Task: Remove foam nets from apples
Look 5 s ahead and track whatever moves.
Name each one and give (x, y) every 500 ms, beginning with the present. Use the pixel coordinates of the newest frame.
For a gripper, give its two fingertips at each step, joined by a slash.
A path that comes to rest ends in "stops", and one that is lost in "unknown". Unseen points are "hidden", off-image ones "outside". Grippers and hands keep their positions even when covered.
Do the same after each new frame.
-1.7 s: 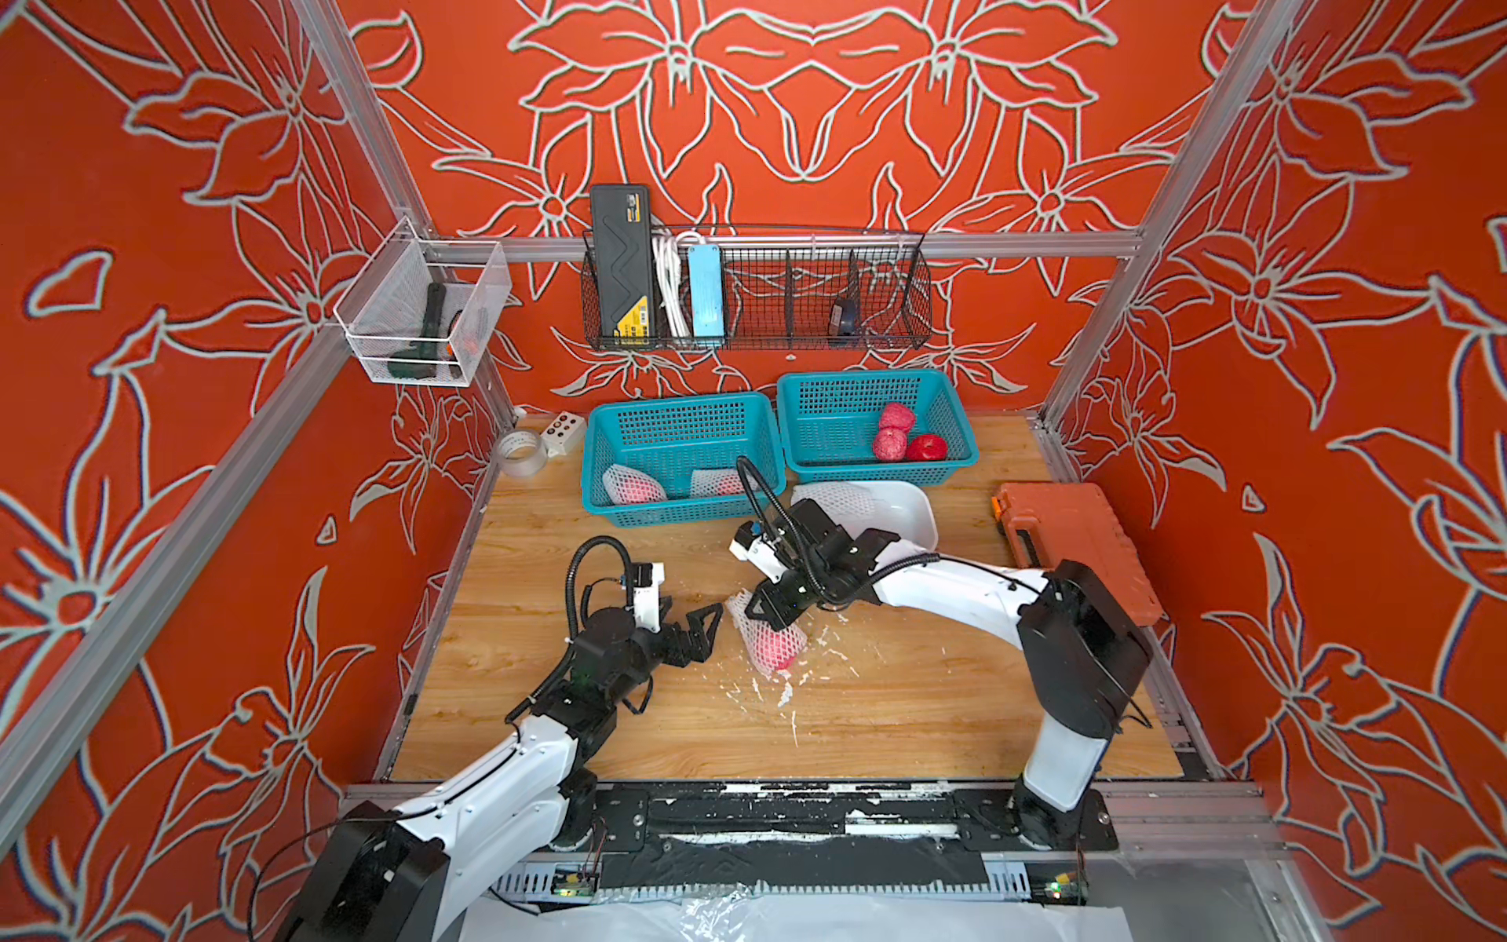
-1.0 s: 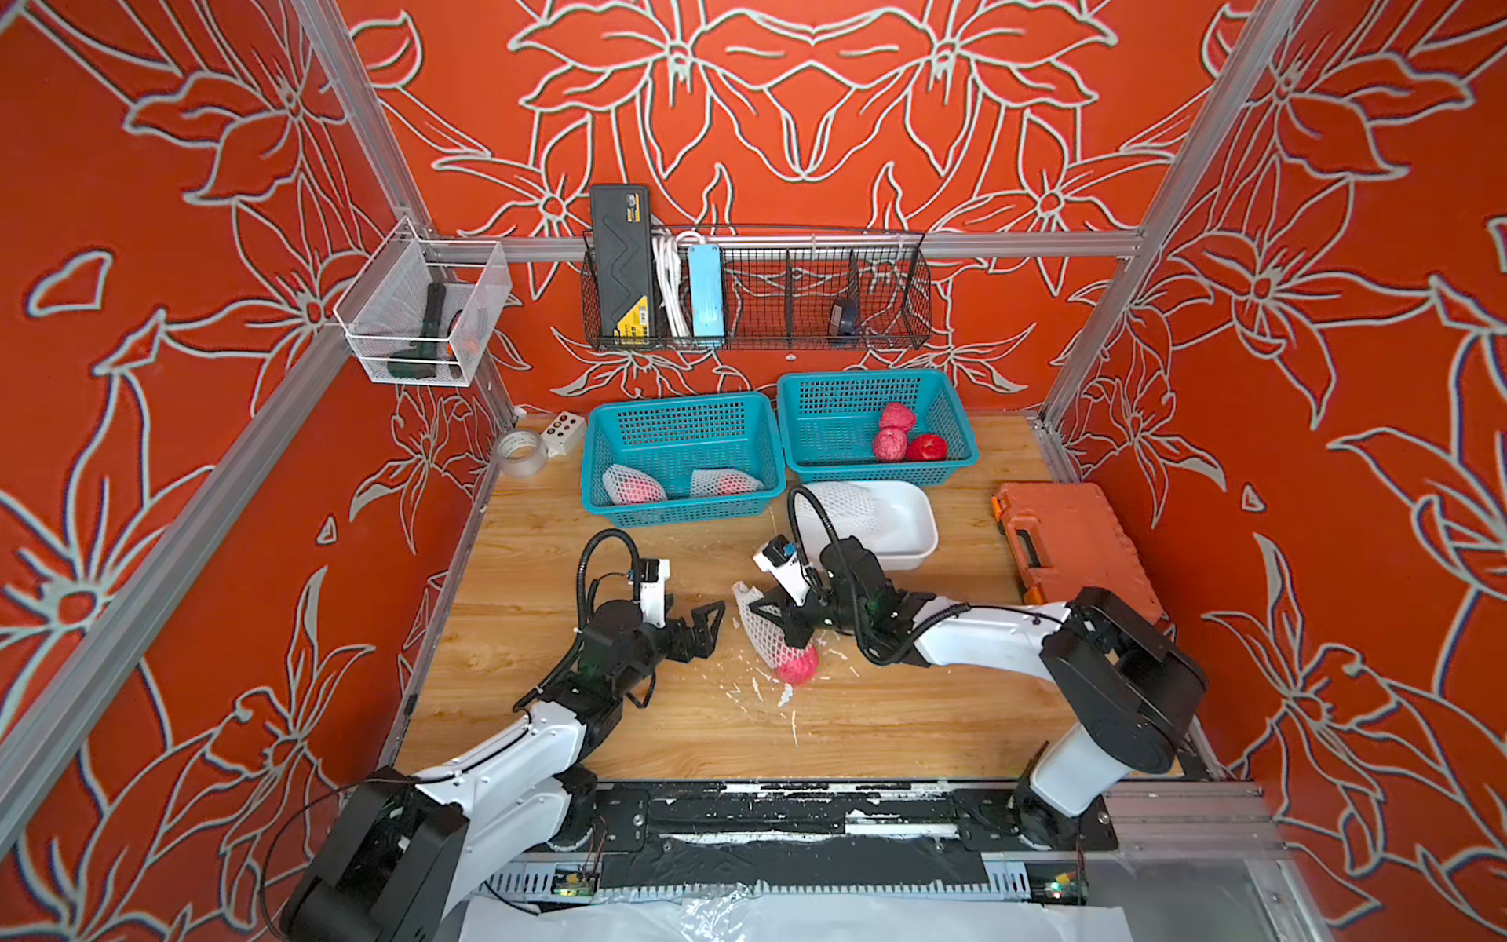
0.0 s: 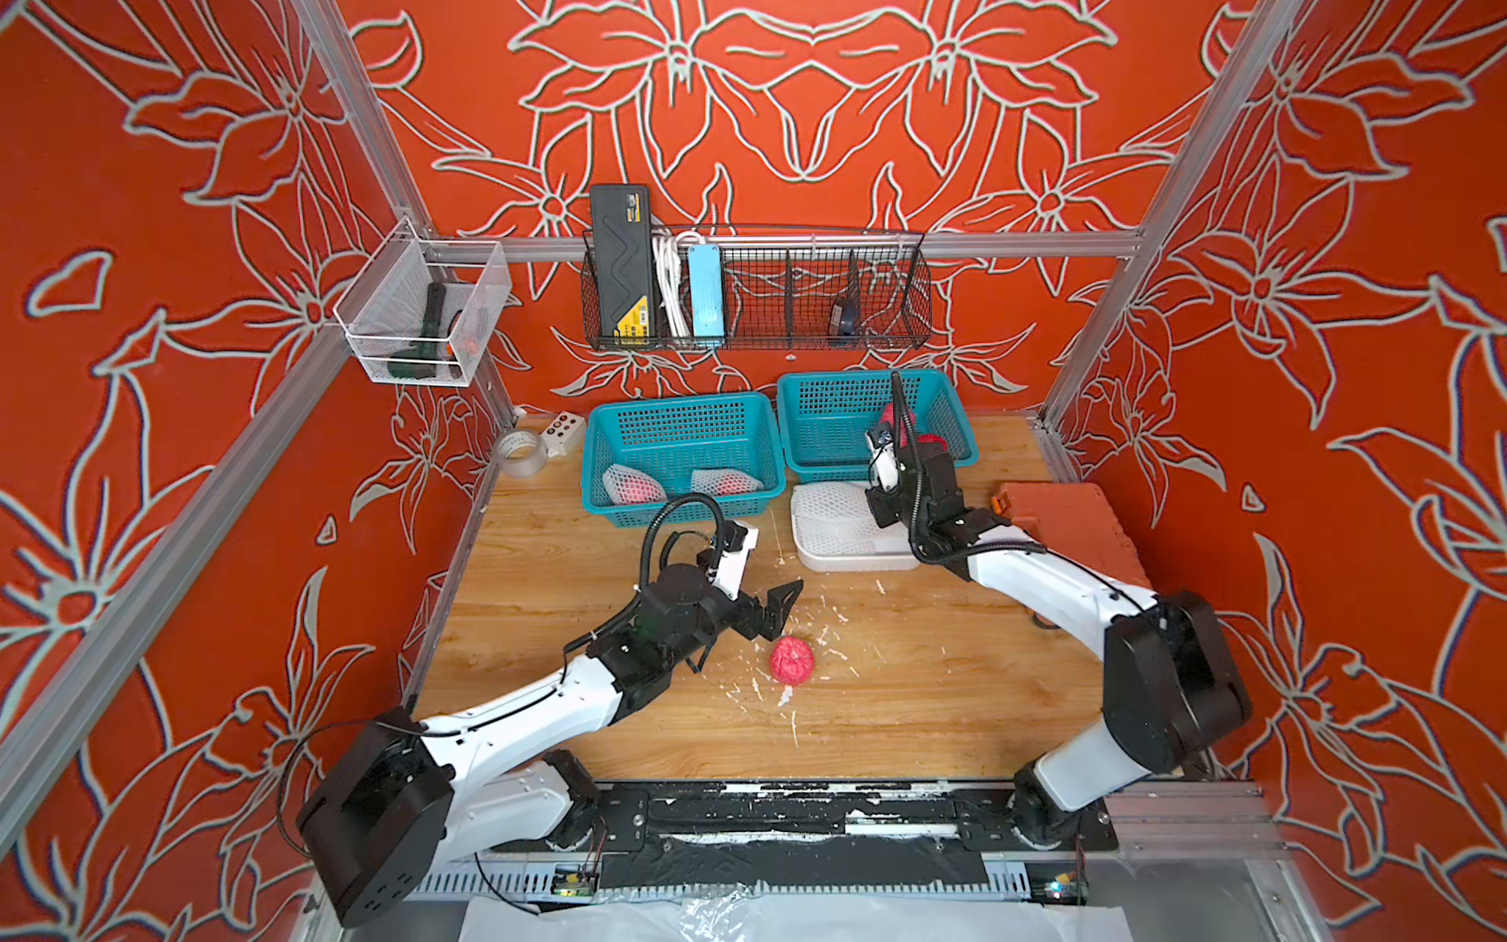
left gripper: (801, 582)/(756, 551) (785, 595)/(742, 577) (779, 594)/(737, 577) (779, 595)/(737, 579) (780, 596)/(737, 579) (793, 585)/(753, 565) (845, 542)/(809, 518) (887, 536)/(857, 509) (905, 529)/(880, 501) (896, 521)/(872, 495) (888, 503)/(854, 479)
right gripper: (867, 497)/(871, 487) (851, 501)/(858, 491) (856, 508)/(864, 498) (872, 504)/(879, 494) (878, 502)/(885, 492) (876, 501)/(883, 491) (885, 498)/(892, 487) (891, 502)/(898, 487) (892, 504)/(900, 487) (888, 506)/(900, 487) (901, 493)/(924, 481)

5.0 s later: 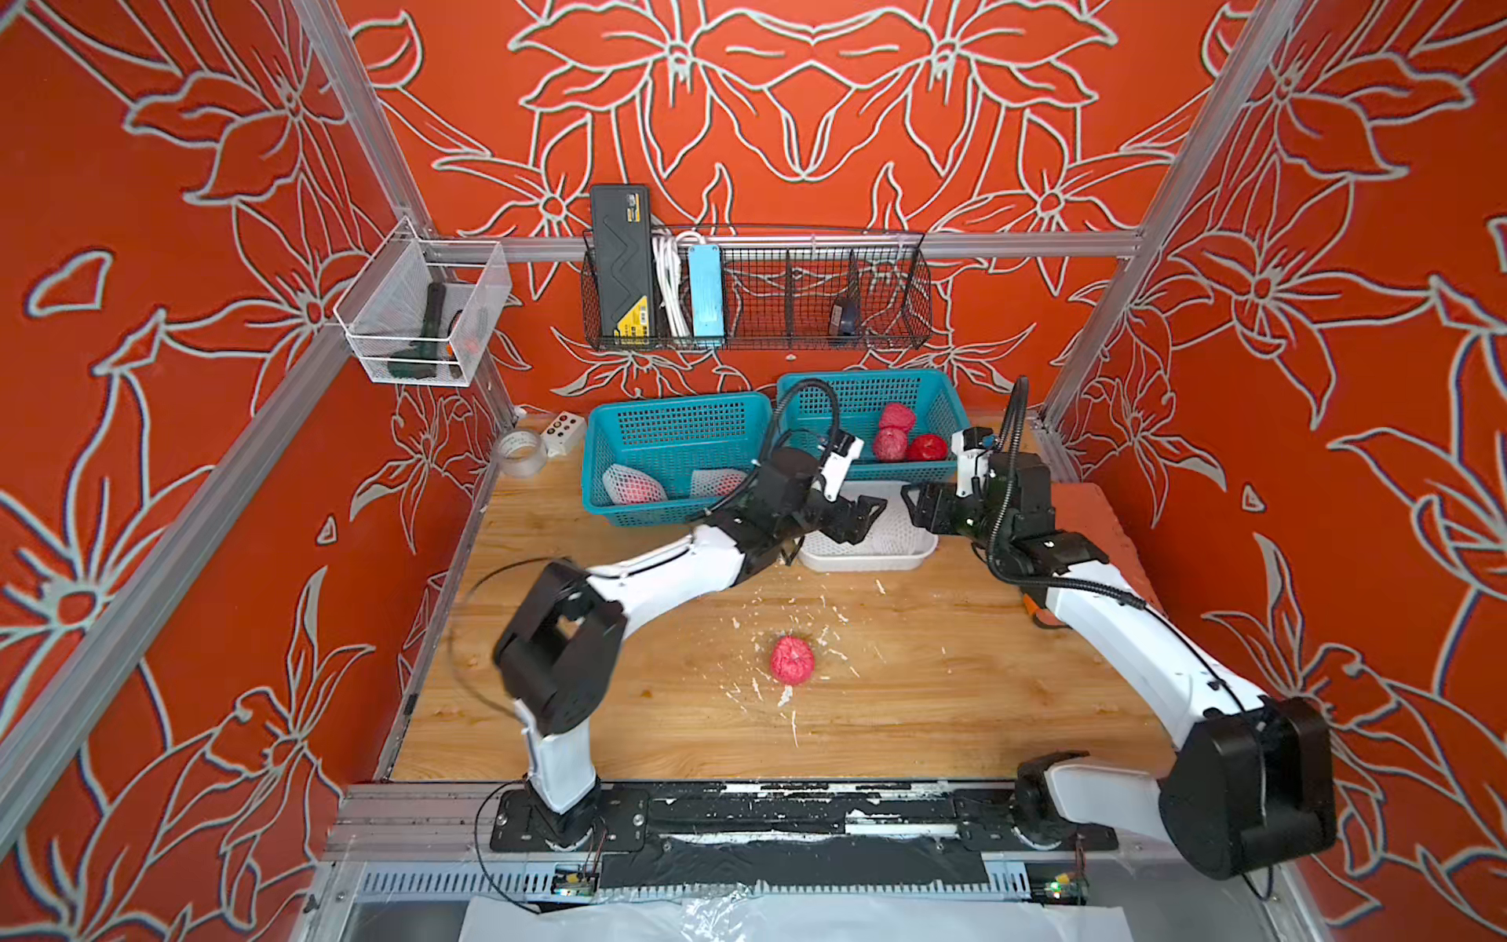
pink apple: (791, 662) (791, 662) (789, 657) (787, 659) (808, 545) (864, 476) (909, 440) (895, 418) (862, 414) (825, 419) (808, 419)
left gripper: (888, 502)/(852, 478) (756, 619)/(711, 605) (740, 646)/(700, 634) (739, 650)/(699, 636) (770, 621)/(721, 585) (815, 570)/(767, 530) (834, 542)/(784, 509) (811, 525)/(763, 504) (778, 504)/(733, 497) (761, 495)/(716, 489) (753, 476)/(708, 471)
right gripper: (902, 492)/(925, 480) (819, 612)/(857, 586) (784, 674)/(809, 637) (773, 674)/(794, 643) (797, 559)/(822, 531) (849, 486)/(878, 464) (893, 445)/(918, 426) (880, 422)/(904, 403) (859, 413)/(886, 394) (864, 406)/(893, 388) (879, 399)/(910, 386)

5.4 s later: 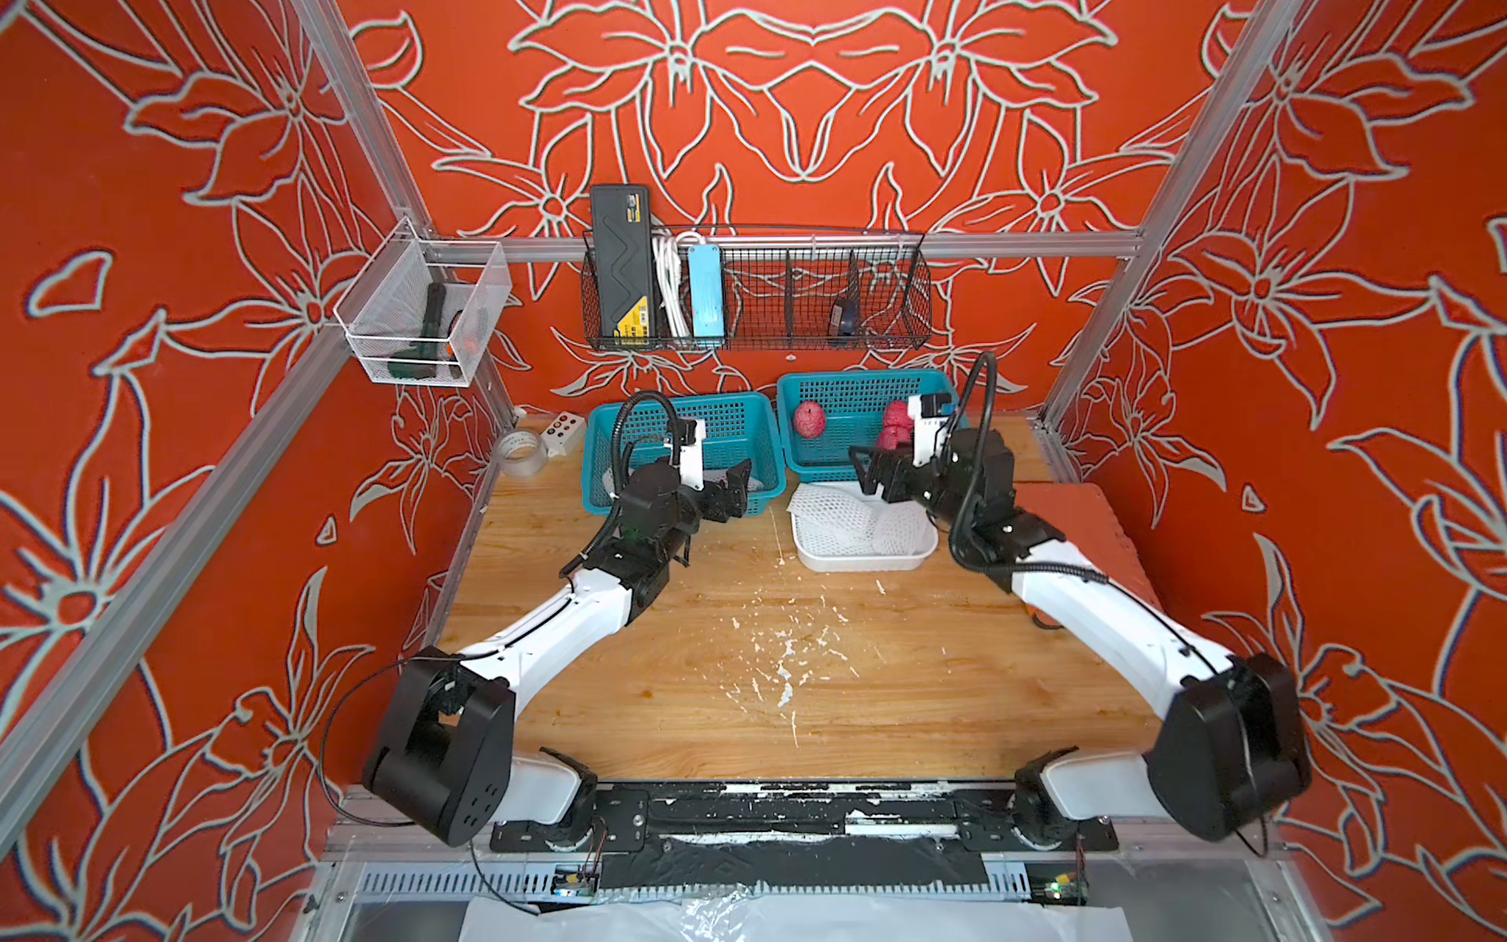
teal plastic basket: (683, 455) (683, 455) (683, 455) (683, 455) (681, 459) (676, 459) (657, 455) stops
net-wrapped apple: (633, 485) hidden (633, 485) (633, 485) (629, 487) (624, 487) (607, 485) (607, 485) (607, 488) stops
left gripper: (749, 462)/(704, 457) (732, 433)/(702, 426) (748, 467)/(721, 458) (755, 483)/(725, 475) (761, 487)/(728, 487) (756, 485)/(723, 487) (728, 473)/(697, 478) (728, 475)/(695, 482) (722, 480)/(689, 487) stops
right gripper: (850, 455)/(888, 445) (834, 563)/(876, 558) (824, 577)/(866, 572) stops

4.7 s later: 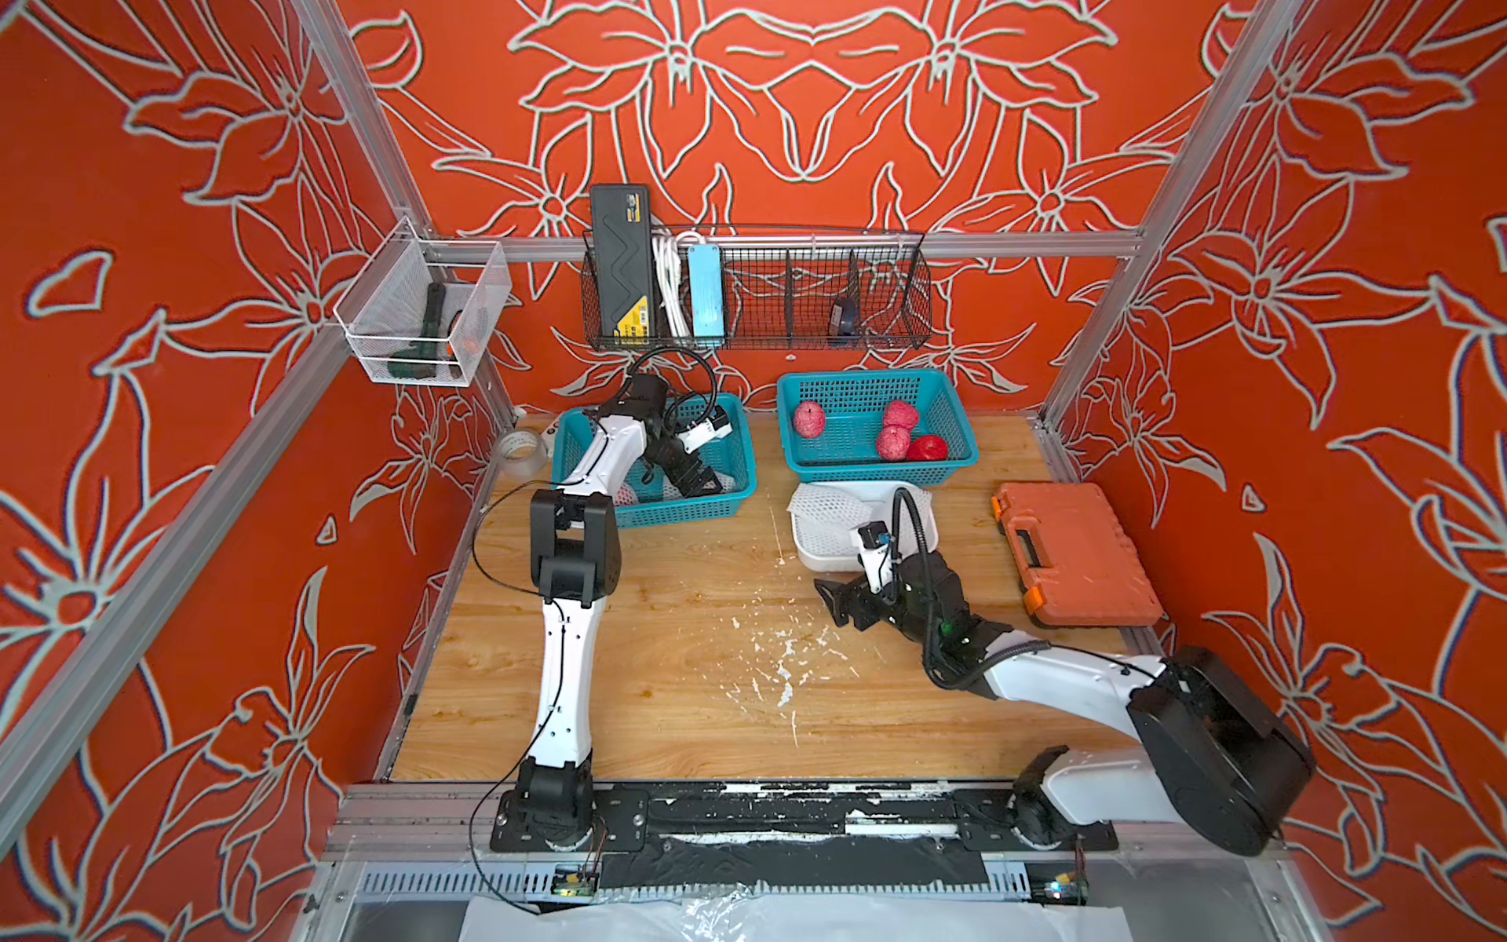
red apple: hidden hidden hidden hidden (725, 487) (763, 550) (767, 611) stops
white foam net: (699, 480) (699, 485) (699, 481) (699, 476) (723, 489) (762, 552) (767, 614) stops
left gripper: (720, 485)/(687, 490) (723, 487)/(692, 495) (725, 480)/(693, 489) (726, 473)/(694, 484) (753, 484)/(719, 497) (794, 542)/(760, 560) (797, 599)/(765, 620) (801, 602)/(766, 621) (762, 581)/(723, 593) (702, 563)/(662, 568) (692, 592)/(651, 599)
right gripper: (812, 582)/(855, 575) (815, 577)/(857, 572) (816, 575)/(859, 570) (818, 573)/(861, 569) (826, 566)/(868, 563) (843, 555)/(885, 556) (852, 554)/(895, 557) (850, 557)/(892, 559) (810, 606)/(844, 577) (754, 664)/(779, 605) (726, 640)/(767, 627)

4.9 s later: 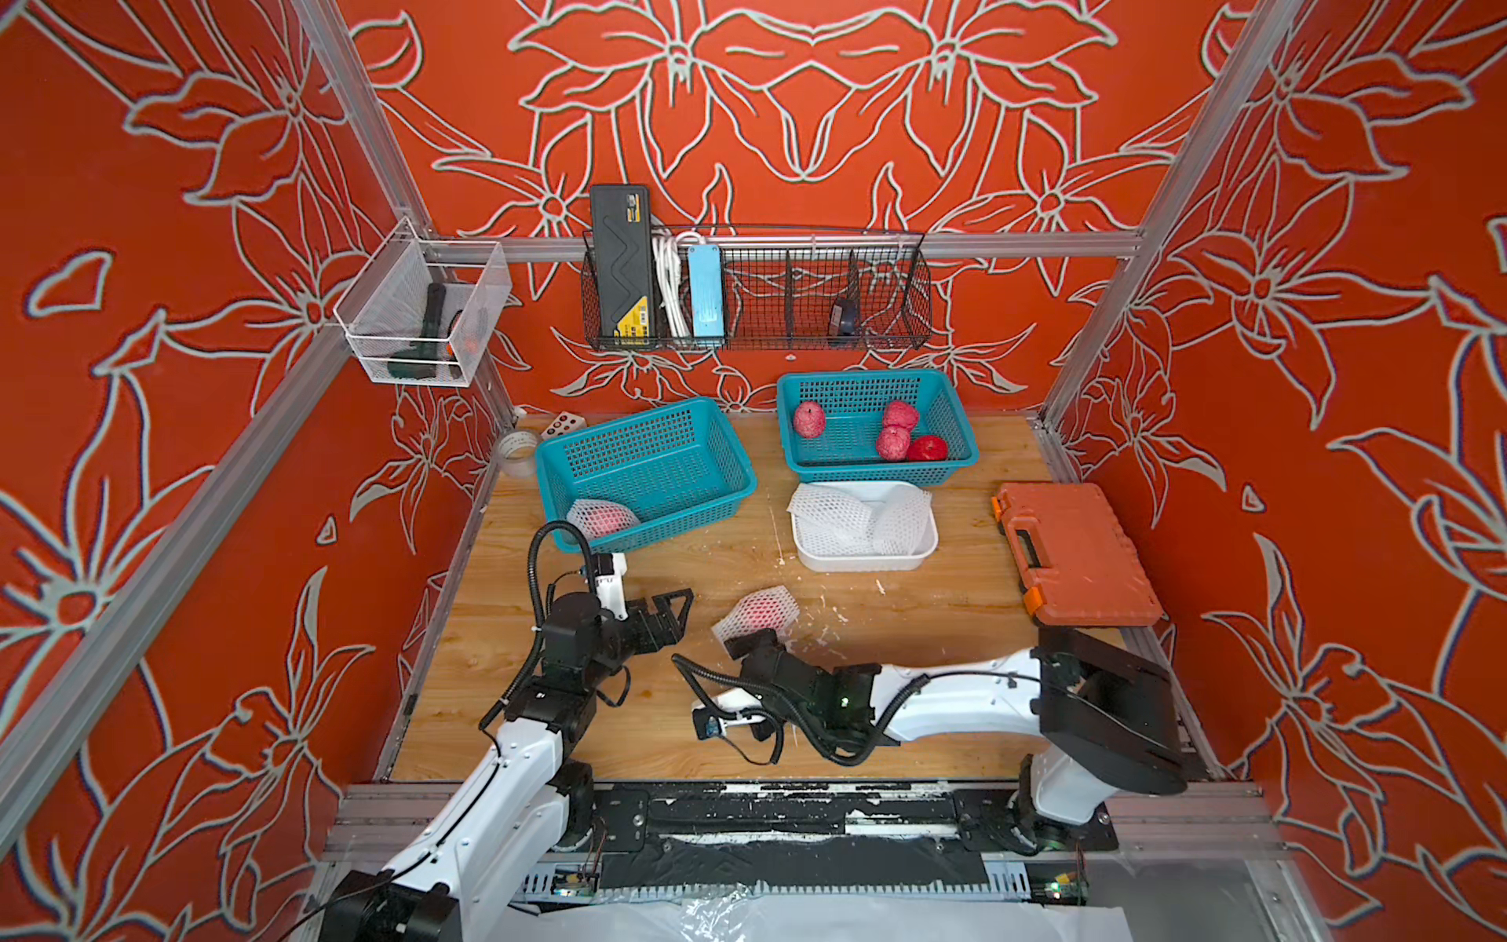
red apple: (761, 615) (768, 612) (768, 609) hidden hidden (770, 596) (771, 604) (785, 606) (798, 612) (792, 603) (786, 594)
white foam net: (756, 617) (761, 615) (759, 610) (760, 605) (763, 601) (768, 586) (770, 596) (786, 597) (805, 608) (801, 598) (796, 588)
left gripper: (692, 591)/(652, 598) (690, 593)/(648, 601) (686, 589)/(643, 598) (686, 583)/(644, 591) (692, 577)/(650, 584) (725, 577)/(681, 577) (727, 575)/(681, 575) (726, 577)/(681, 576) (728, 584)/(681, 579) stops
right gripper: (728, 645)/(770, 631) (718, 619)/(753, 610) (722, 617)/(759, 608) (738, 608)/(769, 595) (763, 596)/(784, 577) (761, 565)/(777, 563) (757, 576)/(775, 572) (769, 582)/(794, 579) (808, 584)/(848, 577) (803, 576)/(833, 569) (799, 568)/(819, 561)

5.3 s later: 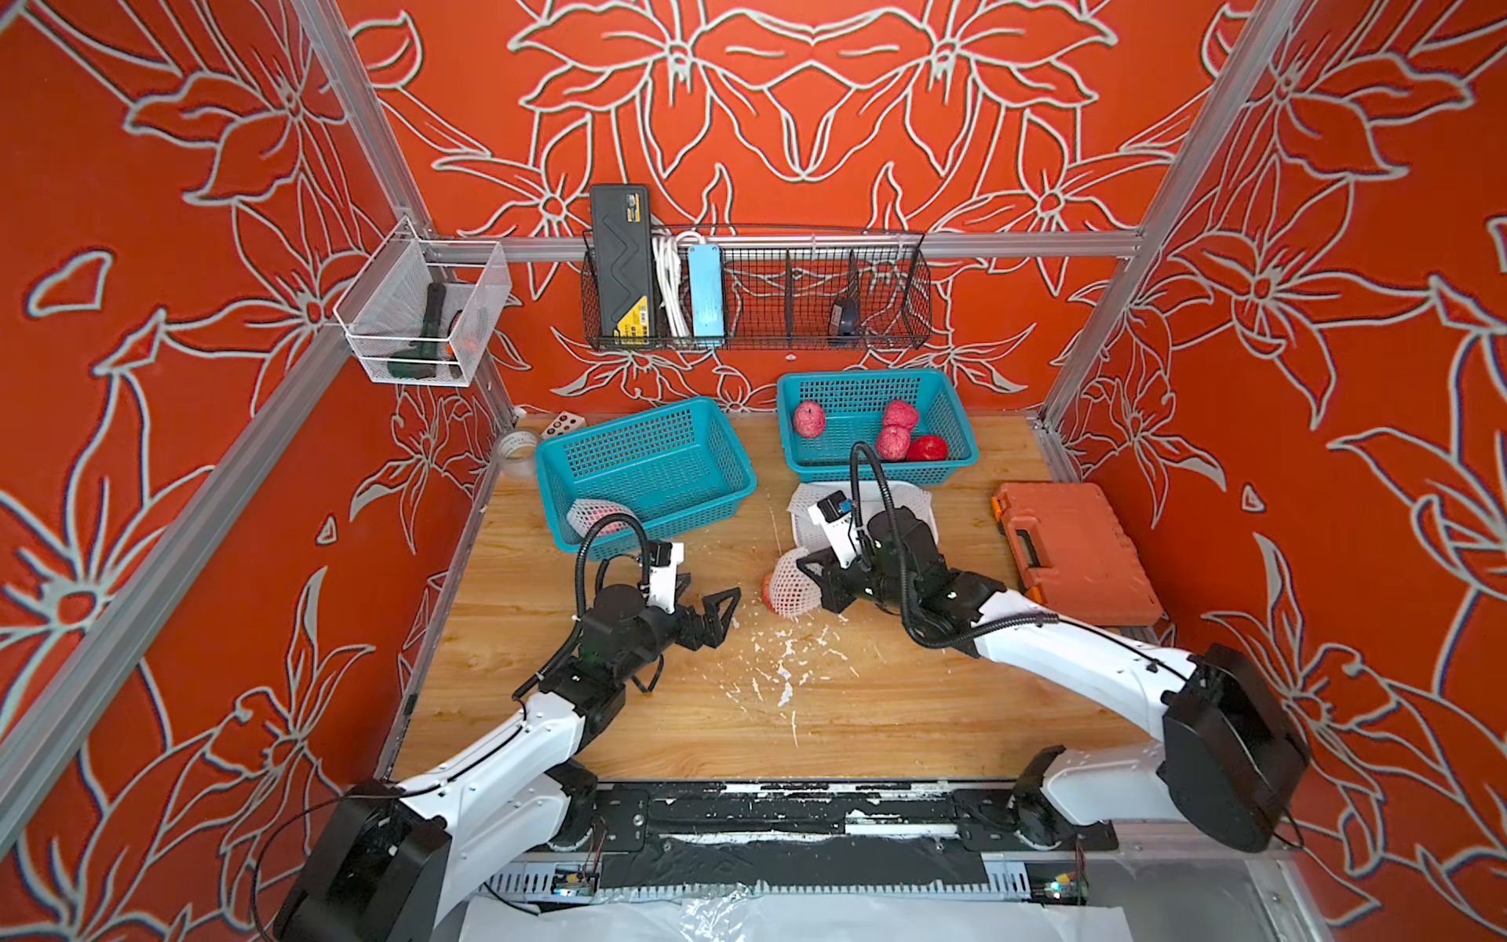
red apple: (782, 589) (736, 602) (706, 612) (699, 612) (693, 612) (690, 615) (691, 616) (692, 616) (690, 615) (709, 608) (782, 469)
white foam net: (794, 582) (818, 527) (838, 493) (849, 500) (860, 508) stops
left gripper: (739, 589)/(690, 577) (750, 575)/(700, 562) (775, 556)/(727, 541) (818, 532)/(777, 515) (861, 509)/(828, 488) (867, 499)/(834, 478) (751, 528)/(714, 523) (675, 577)/(638, 586) (671, 593)/(631, 605) (678, 586)/(638, 596) (768, 586)/(718, 558)
right gripper: (796, 563)/(810, 556) (827, 504)/(841, 497) (855, 469)/(869, 461) (869, 482)/(885, 470) (882, 494)/(902, 479) (895, 487)/(920, 473) (809, 570)/(839, 538) (713, 640)/(740, 591) (676, 641)/(695, 596) (692, 617)/(718, 589) (763, 471)/(794, 452)

